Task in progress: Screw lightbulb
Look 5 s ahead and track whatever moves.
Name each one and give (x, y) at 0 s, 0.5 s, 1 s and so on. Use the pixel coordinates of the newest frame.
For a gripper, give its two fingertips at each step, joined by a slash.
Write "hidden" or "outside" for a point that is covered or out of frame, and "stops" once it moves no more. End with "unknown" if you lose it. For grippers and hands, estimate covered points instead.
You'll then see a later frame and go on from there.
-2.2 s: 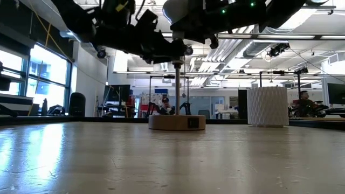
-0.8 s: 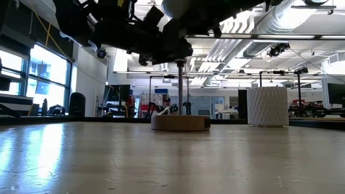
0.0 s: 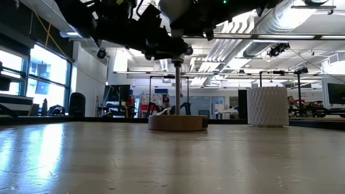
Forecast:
lamp with round wooden base: (178, 88) (184, 87) (186, 86) (187, 87) (186, 87) (180, 87) (173, 87) (168, 87) stops
white light bulb: (176, 13) (178, 12) (184, 13) (185, 13) (185, 14) (178, 14) (172, 14) (167, 15) stops
robot's left gripper: (182, 54)/(187, 50) (189, 54)/(195, 50) (189, 53)/(198, 49) (184, 49)/(191, 43) (190, 41)/(189, 34) (189, 43)/(189, 37) (180, 31)/(179, 24) (177, 41)/(178, 35) (176, 45)/(177, 40) stops
robot's right gripper: (173, 37)/(176, 41) (178, 40)/(182, 43) (184, 39)/(189, 43) (184, 40)/(189, 42) (185, 41)/(190, 44) (178, 32)/(184, 35) (169, 22)/(174, 26) (165, 35)/(169, 40) (168, 30)/(172, 38) (168, 27)/(172, 40) (171, 29)/(175, 41)

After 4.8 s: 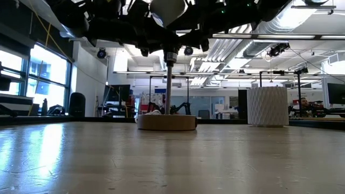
lamp with round wooden base: (169, 87) (169, 87) (169, 87) (169, 87) (169, 87) (169, 87) (169, 86) (171, 82) (178, 71) (184, 84) (185, 87)
white light bulb: (168, 15) (168, 15) (168, 15) (168, 15) (168, 15) (168, 15) (168, 14) (169, 10) (177, 3) (179, 11) (180, 15)
robot's left gripper: (176, 45)/(178, 40) (176, 45)/(178, 40) (176, 45)/(178, 40) (176, 45)/(178, 40) (176, 45)/(178, 40) (176, 45)/(178, 40) (176, 45)/(178, 39) (177, 42)/(178, 37) (178, 36)/(179, 30) (177, 48)/(178, 43) (163, 44)/(164, 39)
robot's right gripper: (169, 30)/(173, 42) (175, 25)/(178, 36) (184, 26)/(186, 37) (188, 34)/(189, 46) (185, 25)/(184, 39) (166, 20)/(164, 33) (158, 22)/(157, 33) (158, 17)/(159, 23) (163, 2)/(165, 8) (166, 24)/(168, 29) (169, 28)/(170, 34)

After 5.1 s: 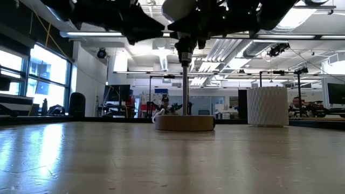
lamp with round wooden base: (185, 87) (185, 87) (185, 87) (185, 87) (185, 87) (185, 86) (177, 66) (187, 82) (188, 84) (189, 86) (191, 87)
white light bulb: (180, 15) (180, 15) (180, 15) (180, 15) (180, 15) (183, 13) (188, 2) (181, 10) (182, 14) (182, 18) (183, 19)
robot's left gripper: (163, 36)/(164, 30) (163, 39)/(164, 34) (161, 43)/(163, 39) (159, 47)/(162, 43) (153, 21)/(155, 16) (166, 18)/(169, 12) (165, 30)/(167, 25) (177, 54)/(179, 50) (184, 62)/(186, 58) (189, 69)/(193, 65) (188, 73)/(193, 68)
robot's right gripper: (169, 28)/(170, 35) (172, 25)/(174, 35) (194, 27)/(196, 36) (209, 60)/(212, 63) (197, 22)/(197, 34) (178, 24)/(178, 34) (175, 3)/(174, 10) (171, 25)/(172, 31) (173, 29)/(174, 34) (173, 34)/(175, 39) (172, 37)/(173, 42)

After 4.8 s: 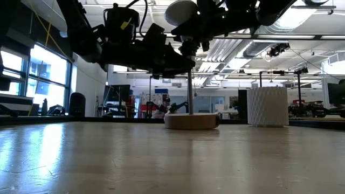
lamp with round wooden base: (190, 87) (191, 87) (192, 87) (192, 87) (192, 87) (192, 87) (184, 85) (178, 84) (178, 86) stops
white light bulb: (183, 20) (184, 18) (185, 17) (186, 16) (187, 17) (185, 17) (190, 11) (192, 6) (190, 4) (194, 3) (187, 7)
robot's left gripper: (189, 72)/(193, 68) (188, 79)/(192, 76) (179, 71)/(184, 69) (189, 67)/(195, 63) (191, 60)/(197, 56) (196, 58)/(199, 55) (198, 52)/(197, 46) (198, 55)/(197, 50) (196, 55)/(198, 53) (189, 65)/(192, 61) (178, 65)/(180, 63)
robot's right gripper: (172, 37)/(173, 42) (173, 36)/(174, 41) (177, 36)/(178, 40) (176, 31)/(176, 36) (176, 33)/(177, 38) (175, 32)/(176, 37) (182, 18)/(178, 22) (181, 1)/(176, 6) outside/(175, 2) (178, 3)/(177, 9) (174, 12)/(173, 17)

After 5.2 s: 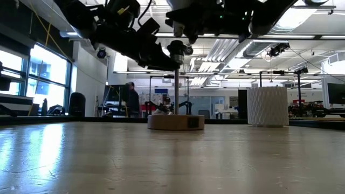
white light bulb: (181, 9) (178, 15) (177, 18) stops
robot's left gripper: (173, 69)/(177, 68) (165, 65)/(168, 64) (158, 46)/(163, 44) (155, 20)/(160, 14) outside (172, 15)/(174, 9) (170, 17)/(172, 10) (170, 17)/(172, 10) (171, 14)/(173, 7) (169, 9)/(172, 2) (168, 8)/(170, 2)
robot's right gripper: (167, 16)/(166, 21) (165, 24)/(165, 29) (164, 33)/(164, 38) (164, 35)/(164, 40) (164, 37)/(165, 41) (164, 38)/(165, 43) (165, 39)/(166, 45) (180, 33)/(180, 39) (197, 25)/(199, 31) stops

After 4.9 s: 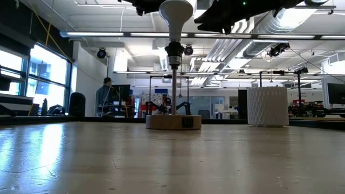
white light bulb: (176, 19) (176, 19) (176, 19) (175, 19) (175, 19) (175, 19) (175, 19) (174, 19) (170, 22) stops
robot's left gripper: (168, 8)/(171, 1) outside (140, 12)/(140, 10) (143, 4)/(143, 2) (144, 2)/(144, 1) (149, 3)/(149, 2) outside (160, 8)/(160, 8) (155, 6)/(155, 6) (144, 11)/(144, 11) (143, 13)/(143, 13)
robot's right gripper: (195, 23)/(198, 29) (194, 32)/(197, 37) (206, 45)/(206, 46) (209, 27)/(209, 28) (213, 11)/(213, 14) (207, 17)/(207, 17) (202, 18)/(202, 18) (188, 15)/(188, 15) (198, 0)/(198, 0) (197, 26)/(197, 27) (192, 32)/(195, 43)

